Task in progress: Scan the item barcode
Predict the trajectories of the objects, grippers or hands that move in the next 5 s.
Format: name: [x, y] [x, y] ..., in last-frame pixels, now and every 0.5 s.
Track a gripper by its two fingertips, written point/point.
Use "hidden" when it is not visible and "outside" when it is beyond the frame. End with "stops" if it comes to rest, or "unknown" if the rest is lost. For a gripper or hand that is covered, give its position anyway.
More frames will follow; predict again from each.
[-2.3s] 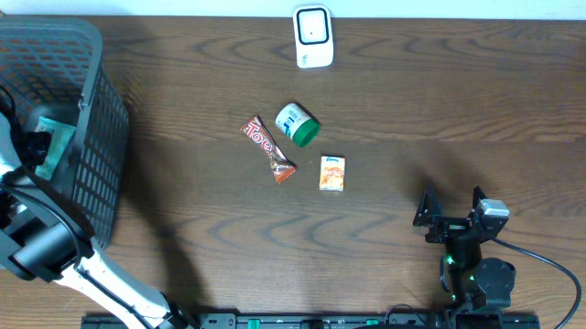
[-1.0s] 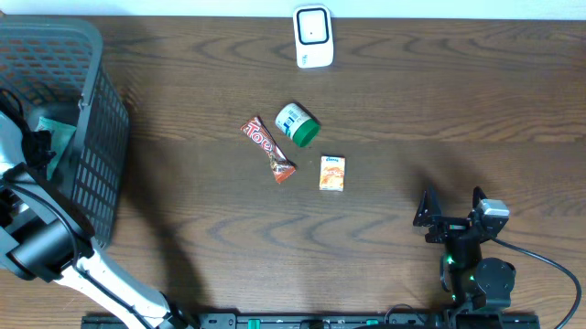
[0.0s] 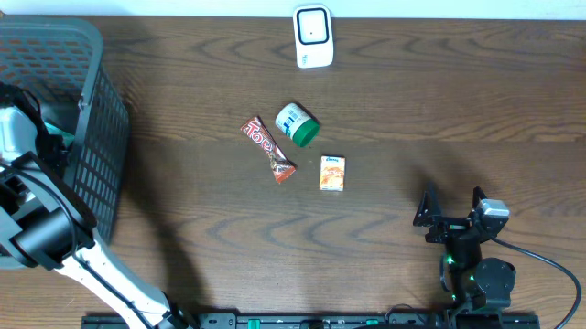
teal wipes packet: [52, 150] [52, 151] [53, 154] [53, 157] [53, 158] hidden hidden hidden hidden hidden [46, 167]
robot's left gripper: [52, 183]/[53, 173] [59, 193]/[59, 192] [44, 181]/[63, 143] [42, 159]/[70, 125] [38, 154]/[65, 120] [48, 163]/[75, 131] [37, 171]/[65, 141] [48, 167]/[61, 153] [50, 170]/[51, 169] [43, 169]/[44, 168] [17, 159]/[18, 157]

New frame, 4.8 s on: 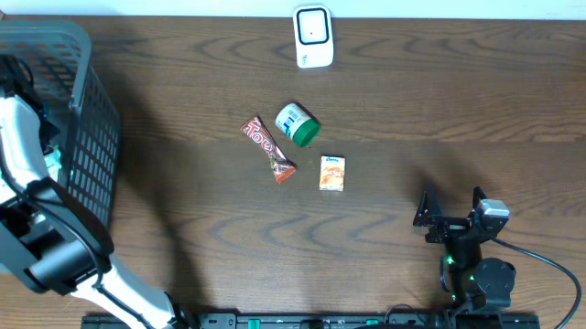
teal wipes packet: [46, 167] [46, 167] [46, 167] hidden hidden [29, 189] [29, 189] [33, 188] [37, 186] [39, 185] hidden
robot's left gripper: [20, 158]/[21, 157] [1, 178]/[36, 144] [30, 184]/[61, 152] [39, 184]/[72, 155] [33, 196]/[68, 168] [43, 203]/[44, 202] [40, 199]/[42, 198] outside outside/[16, 155] [64, 212]/[60, 171] [73, 205]/[60, 166]

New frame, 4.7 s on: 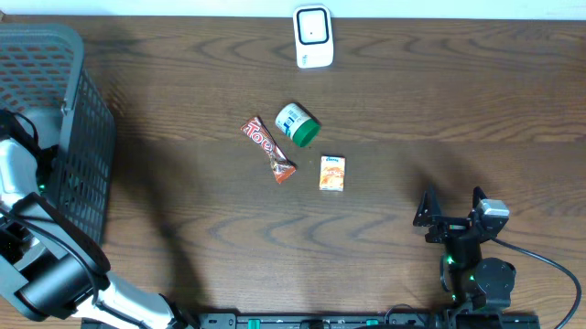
teal wipes packet: [40, 185] hidden hidden hidden [51, 170] [52, 168] [53, 164] [39, 140] [55, 88] [137, 81] [201, 141]
robot's left gripper: [72, 210]/[62, 170] [71, 203]/[58, 164] [60, 177]/[59, 175] [40, 162]/[39, 161] [40, 188]/[33, 144] [50, 187]/[38, 147] [53, 165]/[53, 163] [48, 144]/[47, 141] outside [212, 102]/[214, 100] [246, 163]/[249, 162]

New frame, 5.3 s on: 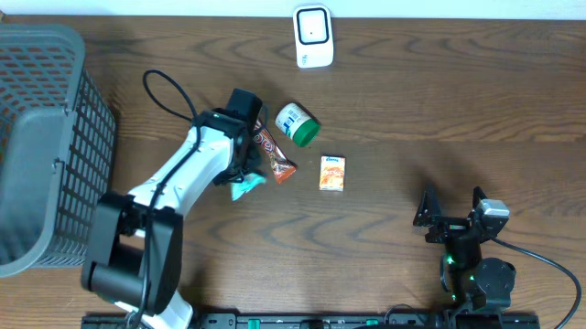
teal wipes packet: [240, 177] [230, 181] [227, 182] stops
robot's left gripper: [227, 173]/[241, 167] [217, 149]/[222, 147] [217, 165]/[218, 164] [247, 162]/[248, 161] [231, 164]/[252, 148] [215, 177]/[217, 176] [225, 188]/[226, 187] [225, 186]/[226, 185] [217, 173]/[219, 172] [227, 183]/[228, 182] [228, 184]/[229, 183]

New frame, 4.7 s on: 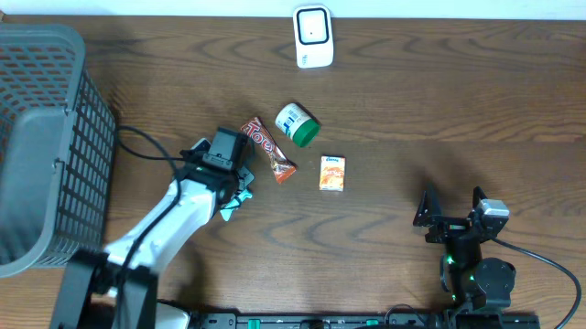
robot's left gripper: [232, 180]/[233, 179] [226, 195]/[227, 195] [232, 197]/[233, 196] [213, 161]/[233, 147] [84, 117]/[124, 84] outside/[30, 97] outside/[27, 101] outside/[35, 99] outside/[25, 107] outside outside
robot's right gripper: [427, 183]/[472, 187] [427, 183]/[472, 187] [427, 183]/[472, 187] [427, 183]/[472, 187] [427, 183]/[472, 187] [455, 178]/[508, 172] [391, 198]/[417, 191] [388, 189]/[412, 198] [387, 178]/[405, 186] [344, 158]/[348, 161] [309, 163]/[312, 165]

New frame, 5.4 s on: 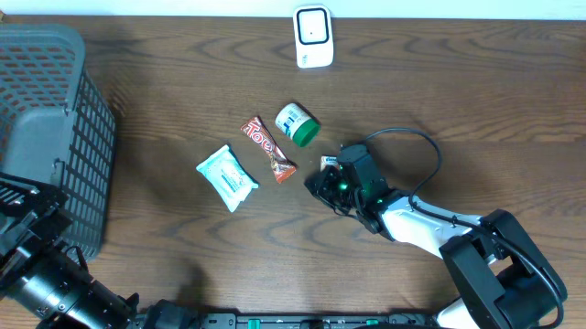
robot's right gripper: [307, 184]/[311, 187] [326, 186]/[328, 187] [341, 172]/[341, 172] [331, 164]/[331, 164] [337, 173]/[337, 173] [333, 165]/[333, 165] [331, 172]/[331, 172] [327, 163]/[335, 167] [322, 137]/[367, 147] [311, 149]/[354, 152] [312, 157]/[353, 157]

